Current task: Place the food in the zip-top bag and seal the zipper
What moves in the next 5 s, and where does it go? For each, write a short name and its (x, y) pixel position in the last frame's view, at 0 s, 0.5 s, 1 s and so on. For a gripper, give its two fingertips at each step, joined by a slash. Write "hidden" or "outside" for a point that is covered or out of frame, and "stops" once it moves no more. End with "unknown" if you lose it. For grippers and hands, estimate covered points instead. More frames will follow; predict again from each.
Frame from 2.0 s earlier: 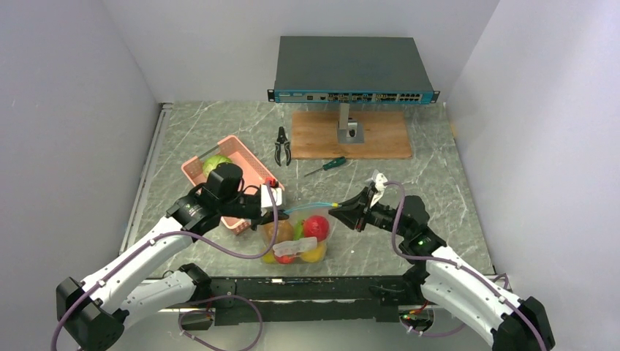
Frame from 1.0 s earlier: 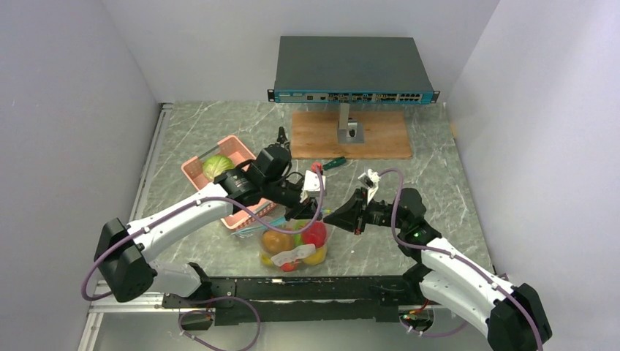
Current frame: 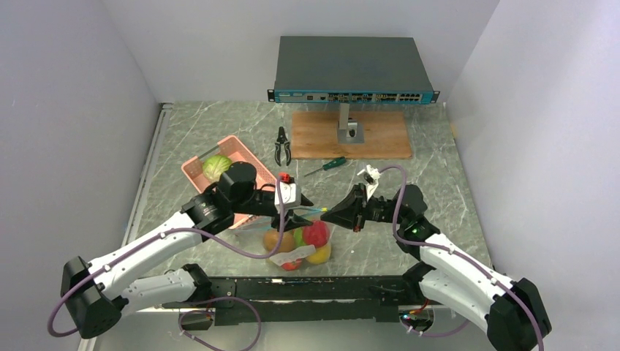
clear zip-top bag of toy food: (292, 239) (292, 240) (291, 241) (291, 241) (291, 241) (291, 242) (295, 238) (304, 231) (314, 227) (324, 223) (341, 219)
robot's left gripper: (313, 205)/(313, 223) (318, 203)/(318, 220) (321, 214)/(321, 218) (319, 206)/(319, 220) (317, 209)/(317, 210) (317, 212)/(317, 212) (319, 207)/(319, 207) (316, 201)/(316, 201) (314, 199)/(314, 199) (312, 198)/(312, 198) (308, 194)/(308, 194)
robot's right gripper: (321, 216)/(321, 216) (319, 217)/(319, 217) (312, 220)/(312, 220) (313, 217)/(313, 217) (312, 217)/(312, 217) (310, 222)/(310, 220) (316, 209)/(316, 209) (328, 201)/(328, 201) (337, 200)/(337, 200) (353, 196)/(353, 196) (381, 193)/(381, 193)

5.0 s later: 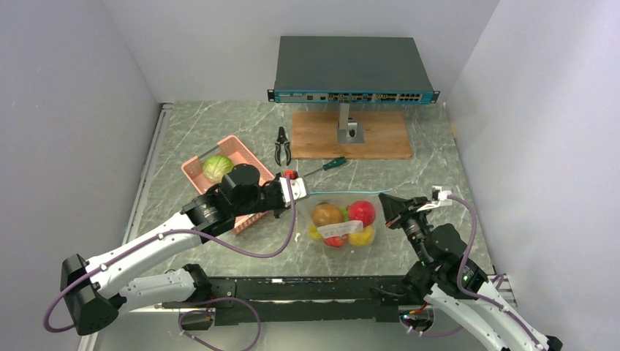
clear zip-top bag of toy food: (342, 219) (346, 216) (345, 214) (341, 213) (338, 213) (335, 214) (333, 215) (333, 217) (335, 217) (336, 216) (366, 195)
robot's left gripper: (307, 194)/(307, 194) (303, 192)/(303, 192) (297, 188)/(297, 188) (293, 187)/(293, 187) (291, 189)/(291, 189) (292, 190)/(292, 190) (292, 191)/(292, 191) (293, 192)/(293, 192) (279, 173)/(290, 197) (274, 166)/(288, 190) (252, 156)/(272, 175)
robot's right gripper: (382, 192)/(382, 192) (387, 191)/(387, 191) (391, 190)/(391, 190) (388, 190)/(388, 190) (350, 200)/(369, 190) (326, 189)/(348, 171) (306, 201)/(318, 183) (308, 201)/(309, 198) (319, 195)/(319, 195) (321, 194)/(321, 194) (387, 159)/(387, 159)

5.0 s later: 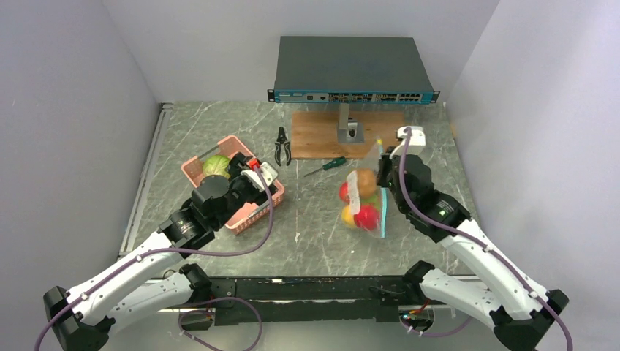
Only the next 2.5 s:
clear zip-top bag of toy food: (363, 195) (409, 193) (380, 208) (367, 212) stops
robot's left gripper: (253, 157)/(272, 176) (247, 154)/(267, 172) (245, 154)/(266, 171) (242, 153)/(263, 169) (233, 150)/(257, 165) (180, 161)/(214, 168)
robot's right gripper: (382, 160)/(382, 160) (403, 155)/(403, 155) (336, 199)/(336, 199) (307, 219)/(321, 214) (305, 205)/(325, 192) (384, 172)/(412, 167)

